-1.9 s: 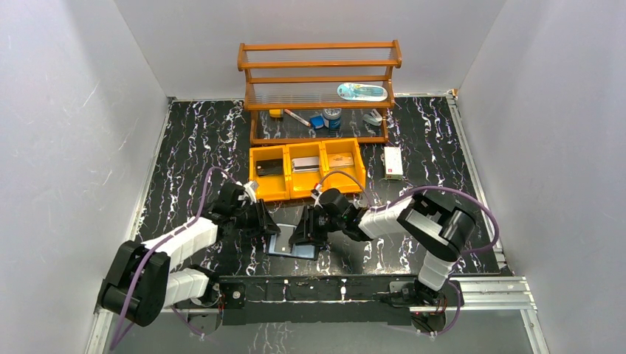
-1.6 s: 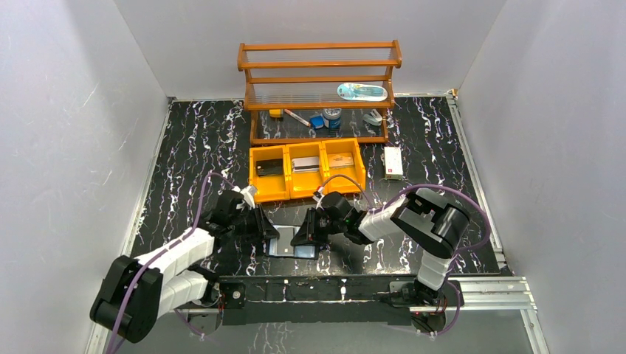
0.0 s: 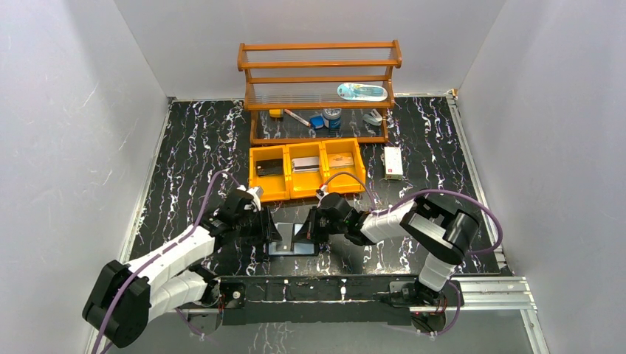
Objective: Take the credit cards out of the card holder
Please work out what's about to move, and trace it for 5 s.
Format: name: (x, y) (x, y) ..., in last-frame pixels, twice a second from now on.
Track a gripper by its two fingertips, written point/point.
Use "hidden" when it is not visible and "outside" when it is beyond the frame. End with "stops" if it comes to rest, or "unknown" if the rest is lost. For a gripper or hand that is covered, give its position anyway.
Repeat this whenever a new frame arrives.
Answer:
black credit card: (285, 237) (285, 238) (286, 238) (286, 238) (288, 238) (290, 238) (292, 238) (296, 238) (301, 235) (307, 227) (322, 204)
robot's left gripper: (272, 240)/(281, 238) (281, 234)/(288, 233) (280, 239)/(286, 238) (279, 240)/(285, 239) (278, 241)/(284, 240) (280, 242)/(285, 241) (279, 242)/(284, 241) (279, 242)/(284, 241) (276, 240)/(287, 239) (261, 216)/(287, 217) (241, 204)/(270, 207)
robot's right gripper: (294, 238)/(294, 238) (295, 240)/(295, 240) (295, 240)/(295, 240) (294, 239)/(294, 239) (295, 239)/(295, 239) (294, 239)/(296, 240) (296, 238)/(296, 238) (299, 237)/(299, 237) (305, 236)/(305, 236) (313, 223)/(313, 223) (331, 198)/(331, 198)

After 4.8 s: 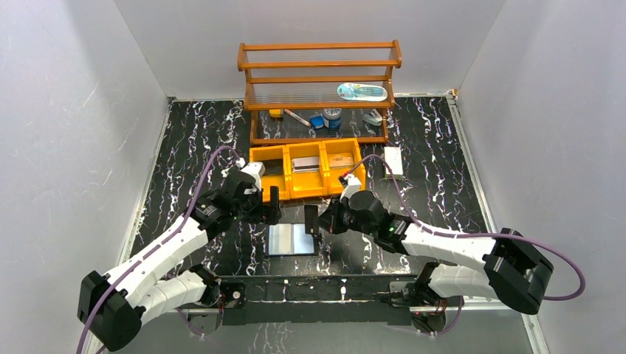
black credit card: (311, 219) (334, 189) (354, 171) hidden hidden hidden hidden hidden hidden hidden hidden
robot's left gripper: (252, 211)/(280, 214) (238, 203)/(268, 205) (222, 205)/(252, 201) (219, 203)/(249, 199) (219, 203)/(249, 199) (215, 203)/(246, 198) (188, 207)/(216, 192) (185, 205)/(212, 188) stops
robot's right gripper: (315, 221)/(315, 221) (341, 186)/(341, 186) (356, 164)/(356, 164) (350, 164)/(350, 164) (347, 157)/(347, 157) (329, 147)/(329, 147) (280, 163)/(280, 163) (273, 162)/(273, 162) (273, 159)/(273, 159) (274, 163)/(274, 163) (273, 165)/(273, 162)

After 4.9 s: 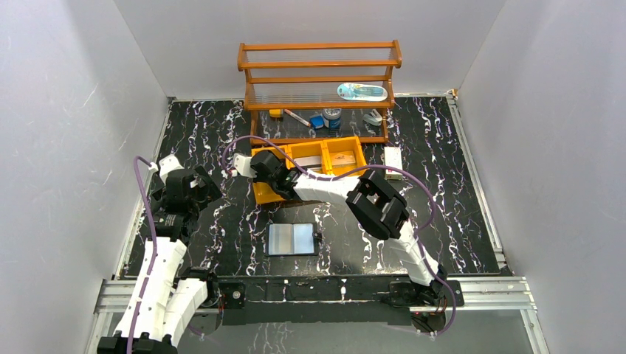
robot's right gripper: (274, 163)/(274, 163) (272, 167)/(273, 162) (272, 168)/(274, 160) (272, 169)/(275, 160) (269, 162)/(286, 147) (278, 188)/(300, 183) (272, 223)/(293, 221) (275, 233)/(296, 230) (269, 234)/(290, 231) stops

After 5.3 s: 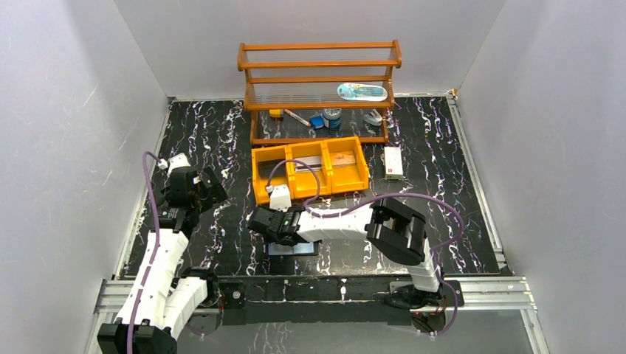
robot's left gripper: (191, 204)/(219, 190) (192, 204)/(220, 190) (195, 205)/(222, 191) (211, 203)/(238, 192) (249, 212)/(267, 204) (266, 224)/(285, 219) (270, 227)/(289, 222) (232, 212)/(260, 203) (207, 210)/(237, 198) stops
robot's right gripper: (272, 234)/(290, 230) (273, 232)/(287, 230) (274, 231)/(286, 231) (276, 229)/(287, 230) (284, 227)/(297, 229) (295, 227)/(308, 229) (305, 224)/(317, 227) (286, 225)/(303, 227) stops

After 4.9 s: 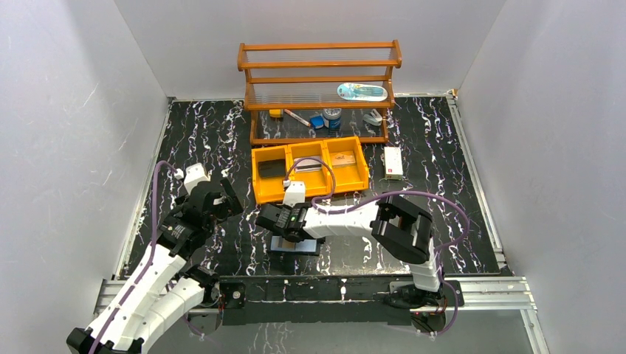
robot's left gripper: (206, 211)/(236, 199) (221, 211)/(250, 202) (226, 205)/(254, 197) (204, 209)/(235, 198) (201, 210)/(231, 198) (199, 210)/(229, 198) (199, 210)/(229, 198) (225, 210)/(254, 204) (245, 217)/(270, 212) (270, 231)/(279, 228) (269, 237)/(274, 235)

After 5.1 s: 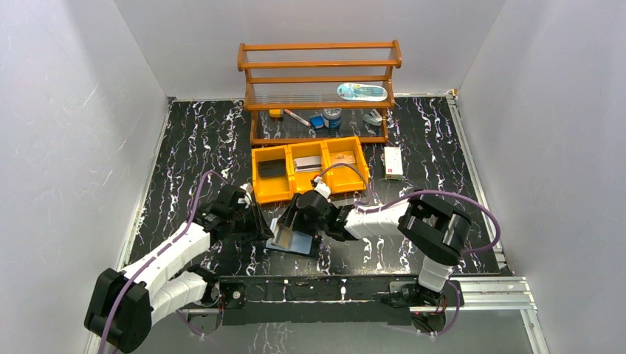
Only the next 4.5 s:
robot's left gripper: (268, 237)/(273, 235) (266, 234)/(272, 231) (266, 236)/(272, 234) (265, 230)/(276, 225) (277, 235)/(284, 232) (281, 236)/(285, 234) (283, 237)/(287, 236) (284, 239)/(288, 238) (289, 240)/(296, 239) (292, 240)/(303, 240)
robot's right gripper: (279, 222)/(293, 227) (280, 221)/(293, 227) (280, 221)/(293, 227) (280, 221)/(293, 227) (280, 221)/(293, 227) (279, 222)/(295, 228) (287, 223)/(300, 227) (287, 225)/(300, 229) (301, 218)/(316, 224) (314, 213)/(328, 221)

